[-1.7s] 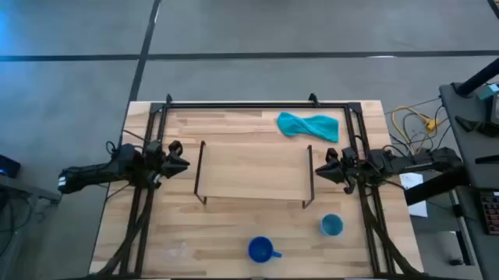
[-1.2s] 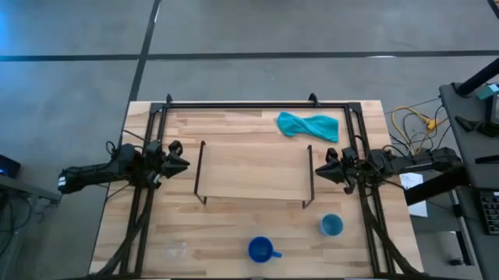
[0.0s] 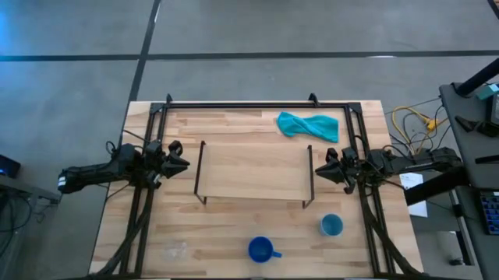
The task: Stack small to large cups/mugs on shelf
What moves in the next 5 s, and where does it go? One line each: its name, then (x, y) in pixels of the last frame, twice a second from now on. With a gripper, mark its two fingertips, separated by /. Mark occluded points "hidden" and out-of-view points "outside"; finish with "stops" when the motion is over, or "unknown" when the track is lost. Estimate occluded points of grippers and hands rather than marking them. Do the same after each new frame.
robot's left gripper: (191, 165)/(190, 168) (191, 165)/(190, 168) (191, 165)/(190, 168) (191, 165)/(190, 168) (191, 165)/(189, 167) (186, 159)/(185, 162) (187, 135)/(186, 140) (221, 138)/(220, 142) (228, 131)/(227, 135) (220, 128)/(219, 132) (218, 129)/(217, 134)
robot's right gripper: (316, 172)/(315, 171) (316, 169)/(315, 167) (316, 169)/(315, 167) (321, 172)/(320, 170) (320, 162)/(320, 160) (317, 159)/(317, 157) (314, 159)/(314, 157) (316, 162)/(316, 160) (328, 182)/(328, 180) (341, 195)/(341, 193) (348, 201)/(348, 199)

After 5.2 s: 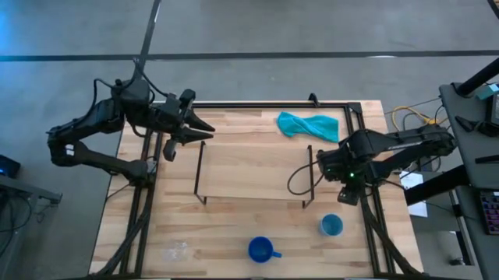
light blue cup: (331, 225) (331, 225) (331, 225) (330, 225) (330, 226) (318, 216) (306, 206) (296, 195) (292, 180) (291, 174) (291, 172)
robot's left gripper: (214, 130)/(212, 134) (212, 132)/(211, 137) (212, 133)/(211, 137) (212, 133)/(211, 137) (212, 132)/(210, 137) (212, 132)/(210, 136) (216, 130)/(215, 134) (221, 130)/(220, 134) (212, 129)/(211, 133) (232, 137)/(231, 140) (260, 150)/(259, 153)
robot's right gripper: (351, 203)/(351, 201) (344, 208)/(346, 203) (337, 215)/(339, 209) (331, 219)/(332, 214) (329, 218)/(330, 214) (333, 219)/(333, 219) (332, 217)/(332, 217) (302, 181)/(302, 181) (300, 168)/(300, 168) (300, 164)/(300, 164) (300, 162)/(300, 162)

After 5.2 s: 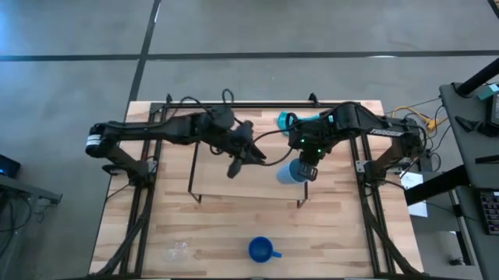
robot's left gripper: (266, 159)/(265, 162) (276, 169)/(276, 172) (280, 168)/(280, 171) (280, 169)/(280, 172) (280, 170)/(279, 173) (279, 170)/(278, 173) (276, 170)/(276, 173) (278, 169)/(278, 172) (277, 167)/(277, 170) (254, 165)/(254, 168) (243, 187)/(242, 190)
robot's right gripper: (299, 162)/(299, 162) (299, 160)/(299, 160) (300, 162)/(300, 162) (297, 163)/(297, 163) (294, 163)/(294, 163) (290, 162)/(290, 162) (287, 164)/(287, 164) (287, 165)/(288, 163) (291, 168)/(291, 164) (293, 165)/(294, 161) (296, 176)/(296, 173)

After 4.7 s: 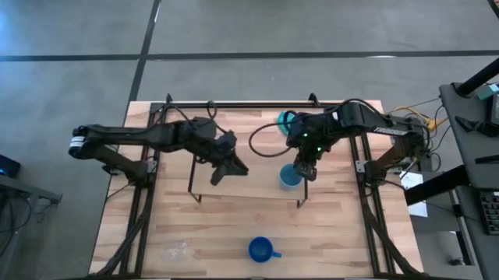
dark blue mug: (262, 250) (262, 250) (262, 250) (262, 250) (262, 250) (262, 250) (262, 250) (261, 249) (261, 248) (257, 252) (249, 233)
robot's left gripper: (247, 170)/(247, 173) (243, 200)/(242, 203) (246, 212)/(245, 215) (250, 226)/(251, 230) (257, 239)/(258, 242) (256, 235)/(257, 238) (253, 234)/(255, 237) (255, 236)/(256, 239) (255, 238)/(256, 241) (254, 239)/(254, 239) (255, 236)/(255, 236)
robot's right gripper: (293, 168)/(293, 165) (298, 184)/(298, 181) (293, 211)/(292, 207) (308, 237)/(306, 233) (308, 236)/(306, 232) (307, 235)/(305, 231) stops

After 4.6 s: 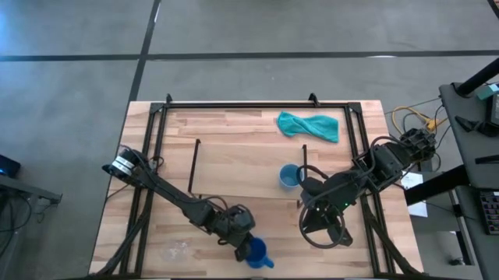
dark blue mug: (256, 253) (247, 228) (238, 203) (236, 183) (243, 175) (244, 175) (245, 179) (247, 178) (251, 178) (252, 180) (253, 174)
robot's left gripper: (254, 240)/(254, 240) (250, 226)/(250, 226) (238, 178)/(238, 178) (241, 169)/(241, 169) (246, 162)/(246, 162) (252, 161)/(252, 161) (252, 166)/(252, 166) (255, 165)/(255, 165) (257, 165)/(257, 165) (259, 164)/(258, 166) (261, 158)/(259, 161)
robot's right gripper: (304, 233)/(302, 229) (304, 233)/(302, 229) (303, 233)/(301, 229) (296, 224)/(294, 220) (289, 214)/(287, 209) (287, 210)/(286, 206) stops

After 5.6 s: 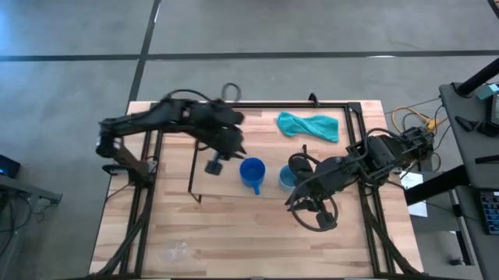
clear plastic cup: (175, 250) (175, 250) (175, 250) (175, 250) (175, 250) (175, 250) (175, 250) (175, 250) (175, 250) (178, 248) (184, 243)
robot's left gripper: (245, 153)/(244, 156) (200, 157)/(200, 161) (183, 187)/(183, 189) (166, 221)/(166, 224) (164, 241)/(165, 243) (172, 248)/(172, 251) (172, 242)/(173, 245) (172, 242)/(172, 245) (171, 239)/(171, 242) (169, 245)/(169, 245) (184, 245)/(184, 245)
robot's right gripper: (287, 210)/(285, 206) (277, 208)/(276, 203) stops

